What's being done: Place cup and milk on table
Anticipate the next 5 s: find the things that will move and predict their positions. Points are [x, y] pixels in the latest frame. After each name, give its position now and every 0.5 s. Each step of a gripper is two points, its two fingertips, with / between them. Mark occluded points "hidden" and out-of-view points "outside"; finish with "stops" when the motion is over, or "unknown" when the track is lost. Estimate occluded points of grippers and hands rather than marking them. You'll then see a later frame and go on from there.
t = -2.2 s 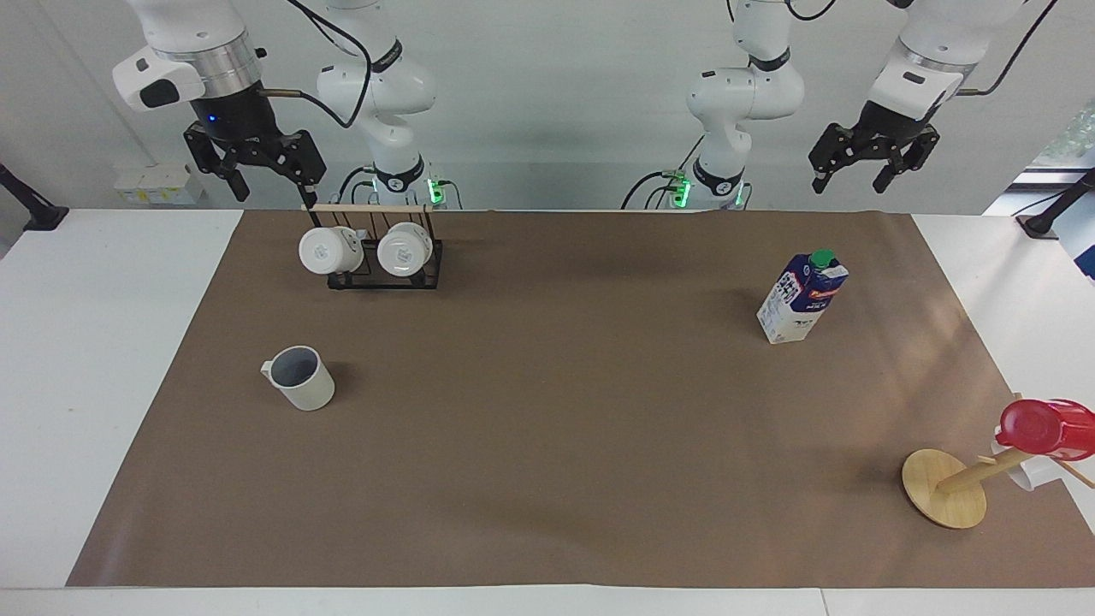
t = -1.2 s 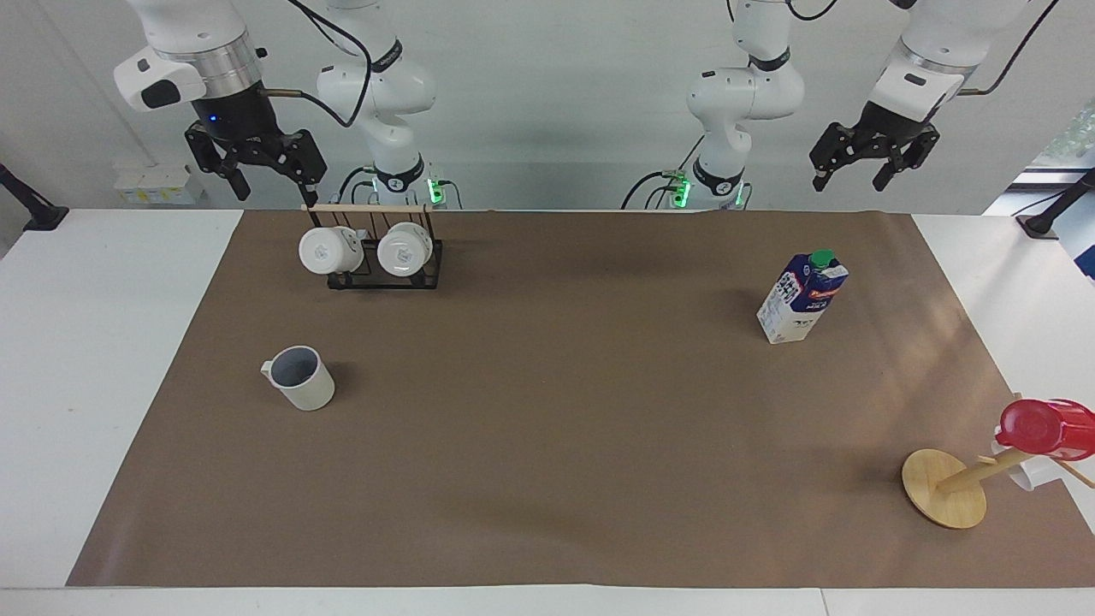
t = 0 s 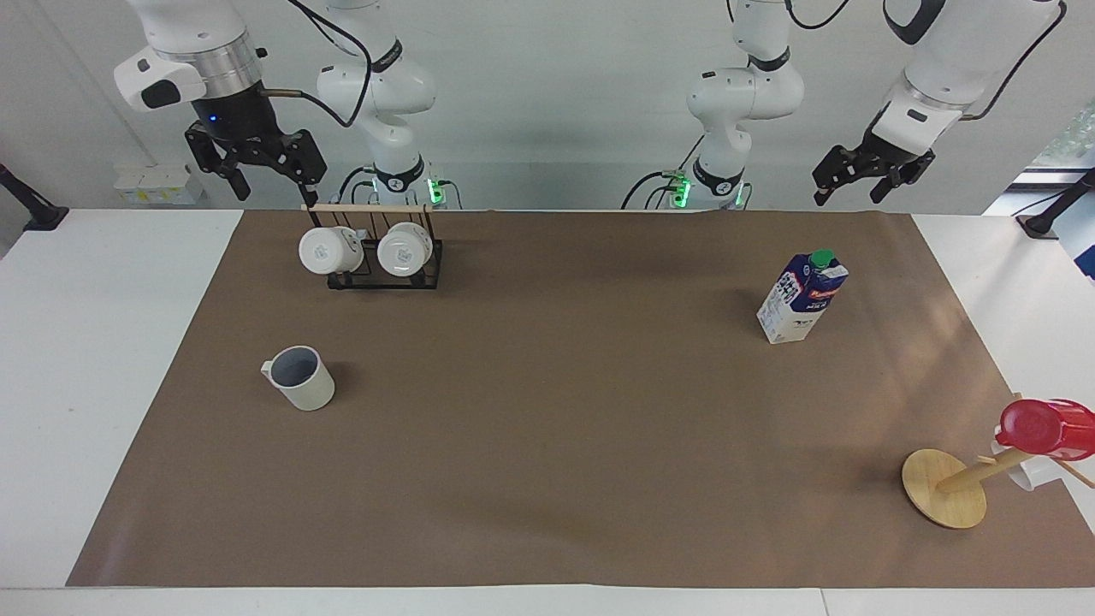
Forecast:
white mug with dark interior: [301, 378] [301, 378] [301, 378] [301, 378] [301, 378] [301, 378] [301, 378] [301, 378] [302, 376] [320, 364] [399, 338]
robot's left gripper: [823, 202]/[874, 199] [824, 213]/[875, 209] [823, 215]/[874, 212] [841, 202]/[894, 199] [843, 201]/[897, 198] [842, 201]/[895, 198] [843, 201]/[896, 198] [848, 202]/[901, 198] [833, 212]/[884, 208] [818, 231]/[867, 227] [806, 249]/[854, 245]
robot's right gripper: [246, 196]/[309, 203] [246, 196]/[309, 203] [246, 196]/[309, 203] [234, 215]/[297, 222] [250, 273]/[308, 281] [256, 318]/[309, 327] [272, 345]/[323, 354] [287, 363]/[333, 372] [315, 381]/[329, 384] [327, 371]/[329, 372] [424, 345]/[426, 344]

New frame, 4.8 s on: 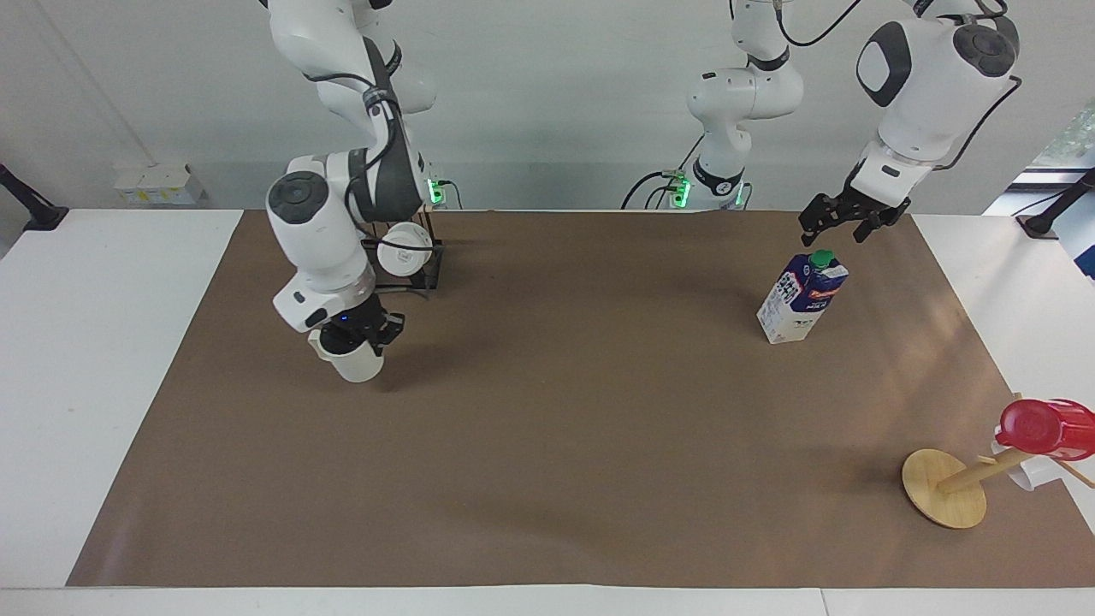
white mug with dark interior: [351, 351] [480, 317] [573, 289] [586, 287] [556, 301] stops
blue and white milk carton: [801, 298] [801, 298] [801, 298] [801, 298] [801, 298] [801, 298] [801, 299] [791, 300] [724, 297] [663, 284] [633, 277]
robot's left gripper: [809, 243]/[857, 239] [801, 256]/[848, 254] [794, 261]/[841, 261] [792, 268]/[839, 268] [793, 271]/[836, 271] [800, 274]/[833, 275] [805, 277]/[829, 277] [809, 277]/[833, 276] [727, 269]/[751, 269] [658, 253]/[684, 253] [625, 245]/[648, 245]
robot's right gripper: [375, 353]/[377, 353] [505, 319]/[508, 319] [605, 282]/[607, 282] [609, 290]/[611, 290] [573, 310]/[576, 310] [564, 306]/[591, 310] [539, 286]/[588, 293] [429, 251]/[482, 261] [308, 218]/[365, 230] [296, 188]/[357, 197] [291, 192]/[354, 198]

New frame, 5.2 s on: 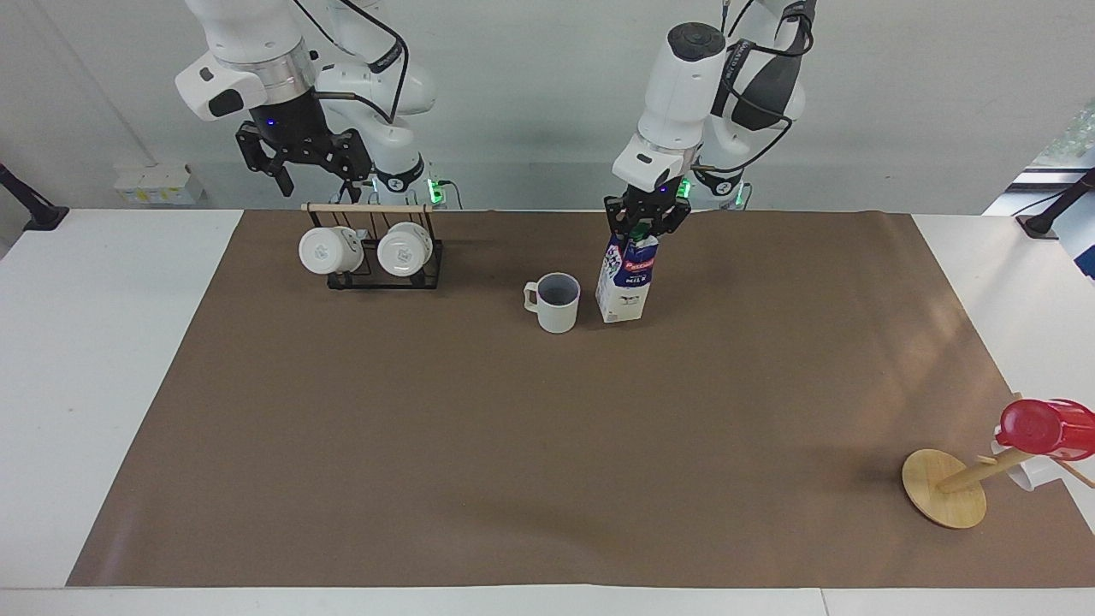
robot's left gripper: [623, 248]/[646, 248] [620, 262]/[642, 261] [618, 263]/[641, 262] [617, 267]/[640, 266] [616, 268]/[640, 267] [604, 269]/[650, 268] [615, 250]/[665, 249] [706, 211]/[761, 213] [786, 196]/[843, 201] [812, 197]/[868, 200] [814, 194]/[870, 197]

